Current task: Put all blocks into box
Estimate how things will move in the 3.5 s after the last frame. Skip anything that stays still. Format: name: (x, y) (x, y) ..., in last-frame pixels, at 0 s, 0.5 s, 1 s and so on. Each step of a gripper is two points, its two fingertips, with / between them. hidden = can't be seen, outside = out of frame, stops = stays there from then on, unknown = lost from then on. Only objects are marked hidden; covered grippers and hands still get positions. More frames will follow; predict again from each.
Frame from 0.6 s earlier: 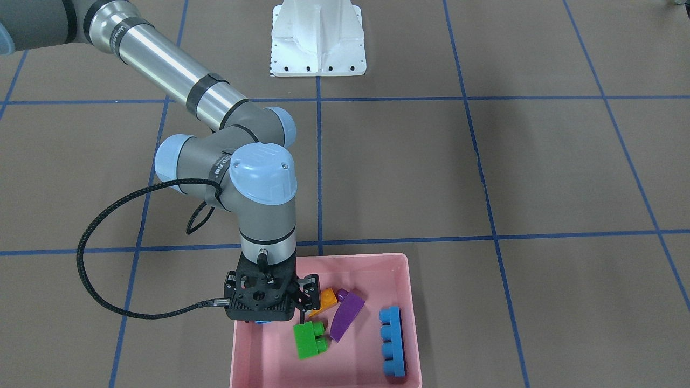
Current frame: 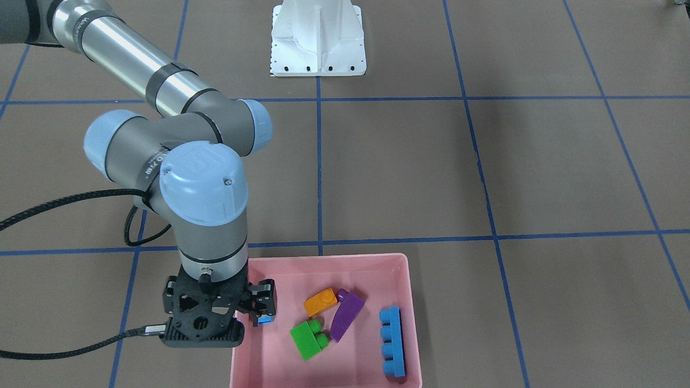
robot's right gripper: (255, 322)/(198, 321) (138, 321)/(71, 325) outside outside outside outside outside outside

